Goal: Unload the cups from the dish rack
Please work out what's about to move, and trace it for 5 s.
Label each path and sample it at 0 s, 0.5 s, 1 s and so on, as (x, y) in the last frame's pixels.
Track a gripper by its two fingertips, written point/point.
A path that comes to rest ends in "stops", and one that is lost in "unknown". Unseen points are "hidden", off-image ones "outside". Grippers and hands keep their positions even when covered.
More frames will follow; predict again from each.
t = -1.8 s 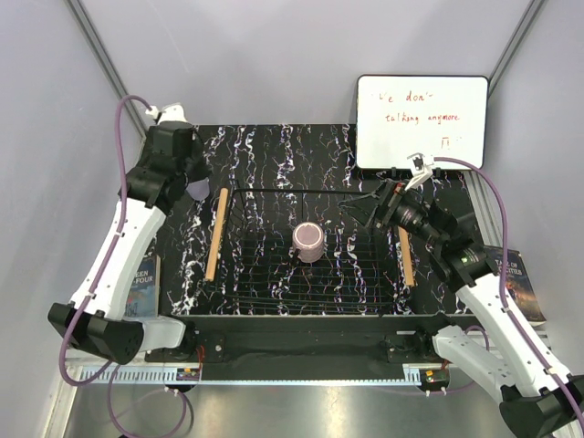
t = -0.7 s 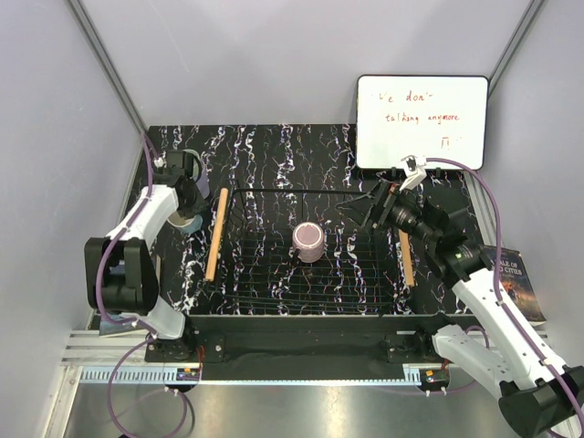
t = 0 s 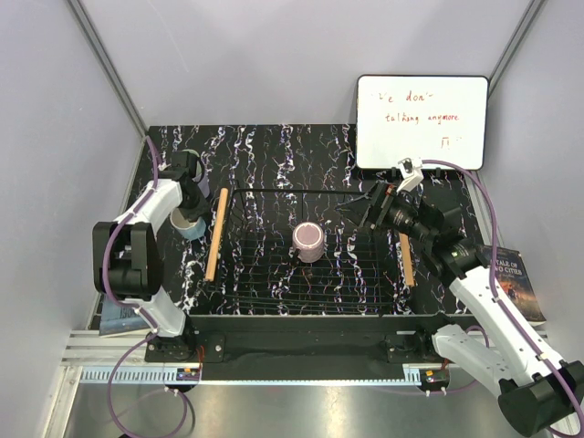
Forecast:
pink mug with black handle: (308, 242) (308, 242) (308, 242) (308, 242) (309, 242) (309, 242) (310, 243) (312, 240) (313, 218) (321, 205) (324, 200)
robot's left gripper: (201, 219)/(204, 218) (189, 210)/(207, 199) (188, 181)/(211, 169) (209, 211)/(235, 204) (213, 212)/(238, 206) (218, 214)/(243, 208) (223, 218)/(248, 212) (226, 220)/(250, 215) (235, 219)/(258, 214) (254, 209)/(273, 207) (282, 197)/(292, 199)
robot's right gripper: (336, 207)/(354, 208) (336, 207)/(353, 209) (317, 220)/(341, 220) (301, 231)/(331, 226) (296, 235)/(325, 228) (294, 239)/(323, 232) (294, 241)/(321, 234) (302, 245)/(329, 238) (301, 214)/(328, 210) (321, 201)/(334, 204) (330, 191)/(327, 197)

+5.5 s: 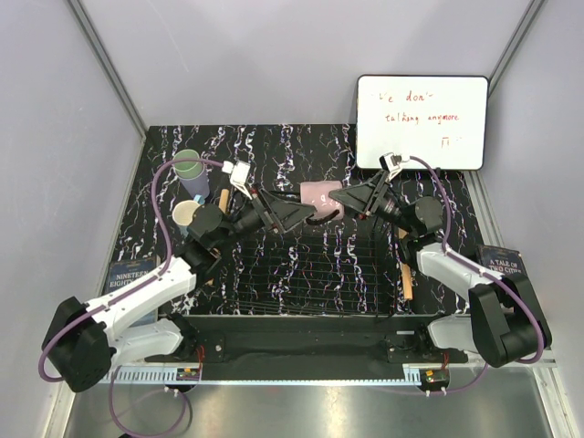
pink mug with black handle: (322, 202) (318, 203) (316, 208) (299, 210) (255, 180) hidden hidden (152, 218) (155, 225) (158, 231) (159, 232)
robot's left gripper: (308, 202)/(315, 207) (324, 206)/(324, 206) (324, 209)/(325, 209) (311, 212)/(313, 212) (276, 184)/(278, 184) (179, 169)/(182, 168) (156, 186)/(158, 185) (158, 207)/(159, 206) (161, 211)/(163, 210) (165, 221)/(167, 220) (162, 222)/(168, 217)
robot's right gripper: (330, 193)/(325, 197) (325, 197)/(320, 197) (321, 201)/(321, 202) (321, 204)/(329, 205) (333, 197)/(348, 195) (334, 205)/(351, 204) (335, 217)/(351, 217) stops

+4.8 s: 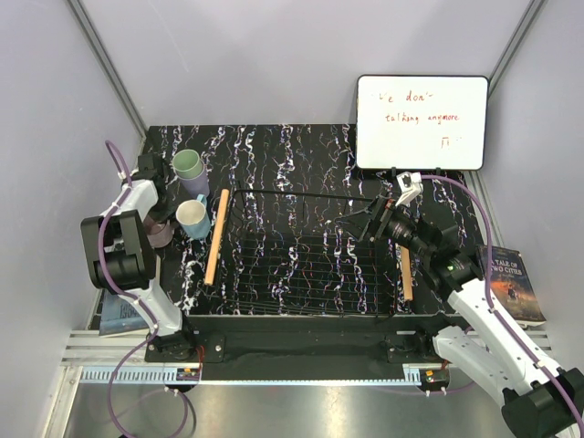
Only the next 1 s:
robot's left gripper: (165, 221)/(167, 220) (158, 221)/(169, 212) (147, 171)/(171, 152)

